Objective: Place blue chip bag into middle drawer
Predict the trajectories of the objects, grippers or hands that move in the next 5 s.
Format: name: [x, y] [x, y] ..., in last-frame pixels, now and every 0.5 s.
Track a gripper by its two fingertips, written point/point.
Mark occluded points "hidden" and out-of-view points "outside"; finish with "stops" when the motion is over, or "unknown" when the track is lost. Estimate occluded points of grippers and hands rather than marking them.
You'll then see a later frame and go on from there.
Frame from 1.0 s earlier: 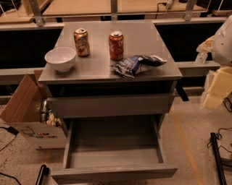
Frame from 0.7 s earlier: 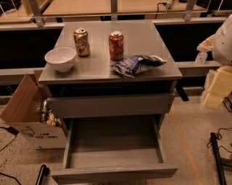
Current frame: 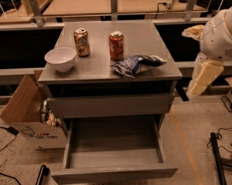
blue chip bag: [137, 65] [137, 65] [137, 65] [137, 65] [137, 65] [137, 64] [135, 63] [134, 58] [125, 59] [111, 66] [121, 82]
robot gripper: [182, 34]/[189, 97] [168, 32]/[175, 92] [164, 32]/[173, 92] [162, 34]/[165, 88] [161, 35]/[158, 82] [152, 44]/[150, 72] [146, 53]/[145, 64] [147, 48]/[146, 56] [139, 47]/[139, 55] [123, 54]/[125, 62] [131, 69]/[132, 76]

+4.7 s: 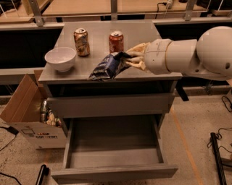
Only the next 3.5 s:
blue chip bag: [112, 66] [126, 90] [142, 108] [151, 119] [146, 121] [131, 130] [123, 138] [119, 143]
robot gripper: [124, 54]/[125, 62] [134, 76]/[136, 84] [150, 95]/[151, 102] [159, 108]/[160, 113] [154, 110]/[154, 115] [140, 121]/[140, 125] [132, 130]/[131, 134] [128, 136]/[127, 139]

